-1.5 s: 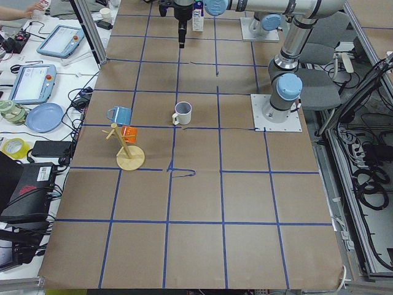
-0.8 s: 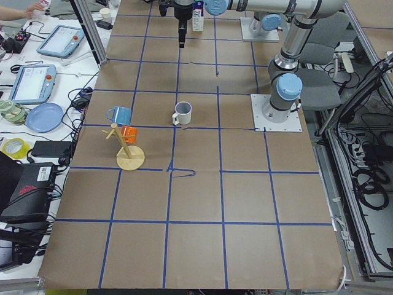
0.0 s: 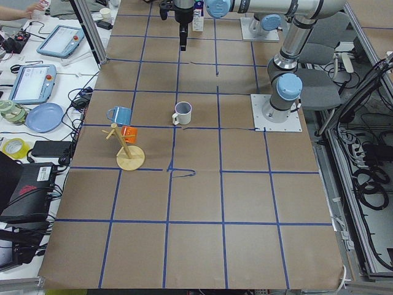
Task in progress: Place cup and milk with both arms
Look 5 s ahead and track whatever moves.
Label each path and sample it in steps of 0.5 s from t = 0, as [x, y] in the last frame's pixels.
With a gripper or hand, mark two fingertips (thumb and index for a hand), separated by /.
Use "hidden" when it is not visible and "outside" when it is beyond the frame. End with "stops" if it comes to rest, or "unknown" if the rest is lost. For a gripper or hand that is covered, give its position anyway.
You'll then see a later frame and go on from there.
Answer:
white mug: [182, 113] [182, 113] [182, 113] [182, 113] [182, 113] [182, 112] [181, 111] [175, 87] [170, 63] [170, 56] [172, 55]
person's hand: [43, 6]/[48, 5] [43, 6]/[48, 5] [43, 6]/[48, 5] [43, 6]/[48, 5] [42, 4]/[47, 4] [35, 6]/[42, 5] [24, 15]/[30, 15] [22, 23]/[26, 23] [19, 31]/[22, 32] [17, 33]/[19, 34] [15, 33]/[18, 35]
robot's left gripper: [184, 52]/[184, 39] [184, 53]/[184, 40] [183, 61]/[184, 48] [178, 100]/[180, 86] [180, 122]/[181, 108] [182, 124]/[183, 115] [181, 115]/[181, 114] [177, 92]/[177, 92] [173, 65]/[172, 65] [170, 58]/[170, 58] [173, 58]/[173, 58]

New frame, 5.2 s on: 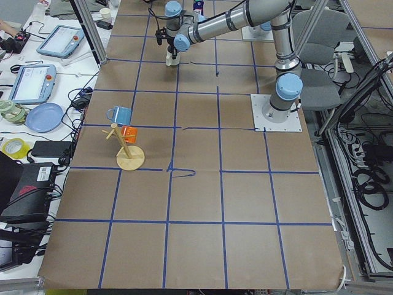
blue and white milk carton: [198, 16] [198, 16] [198, 16] [198, 16] [197, 16] [195, 14] [194, 12] [183, 19] [172, 27] [171, 32] [173, 36]
robot's left gripper: [174, 59]/[174, 59] [173, 59]/[173, 54] [165, 61]/[165, 49] [167, 54]/[168, 41] [173, 48]/[174, 35] stops
robot's right gripper: outside outside outside [199, 6]/outside [201, 10]/[201, 3] [201, 9]/[201, 4] [196, 4]/[196, 0] [182, 5]/[182, 2] [172, 19]/[173, 15] [175, 29]/[176, 26] [177, 33]/[178, 30]

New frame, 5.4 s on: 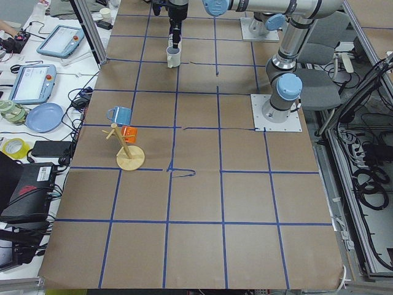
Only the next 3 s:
robot's right gripper: [177, 34]/[178, 30] [177, 35]/[179, 30] [172, 18]/[174, 11] outside outside outside outside

